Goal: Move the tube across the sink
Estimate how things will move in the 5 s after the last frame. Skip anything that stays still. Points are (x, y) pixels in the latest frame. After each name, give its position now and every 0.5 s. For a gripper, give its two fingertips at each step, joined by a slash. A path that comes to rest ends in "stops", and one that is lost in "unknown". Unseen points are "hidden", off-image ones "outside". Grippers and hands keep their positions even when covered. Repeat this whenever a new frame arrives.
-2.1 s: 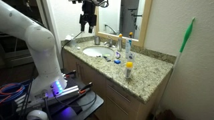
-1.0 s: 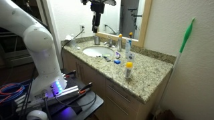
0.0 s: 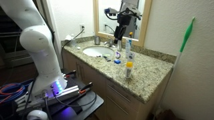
white tube with yellow cap: (130, 61) (130, 61) (130, 61) (130, 61) (131, 59) (130, 49) (124, 34) (111, 29) (97, 26) (89, 26) (85, 27)
gripper: (116, 44)/(120, 41) (125, 51)/(132, 47) (126, 55)/(133, 51) (127, 59)/(133, 57) (130, 60)/(132, 59) (132, 45)/(132, 45) (125, 27)/(125, 27) (110, 23)/(110, 23) (102, 21)/(102, 21) (85, 23)/(85, 22) (84, 24)/(84, 24)

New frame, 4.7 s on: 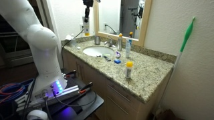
white tube with yellow cap: (86, 26) (85, 28) (83, 29) (82, 31) (82, 34) (82, 37) stops
gripper: (86, 23)/(86, 22) (80, 24)/(80, 24) (81, 23)/(81, 23) (82, 29)/(82, 29) (83, 30)/(83, 30) (82, 34)/(82, 34) (83, 36)/(83, 36) (83, 36)/(83, 35) (83, 35)/(83, 35) (83, 36)/(83, 35) (83, 34)/(83, 34)

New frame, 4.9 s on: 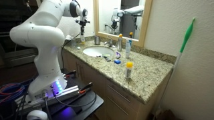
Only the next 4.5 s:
white tube with yellow cap: (83, 38) (84, 36) (85, 35) (86, 38) (86, 38) stops
gripper: (82, 35)/(82, 35) (82, 27)/(82, 27) (84, 32)/(84, 32) (85, 35)/(85, 35) (85, 36)/(85, 35) (84, 36)/(84, 36) (84, 36)/(84, 36) (84, 36)/(84, 36) (84, 37)/(84, 37) (84, 38)/(84, 37)

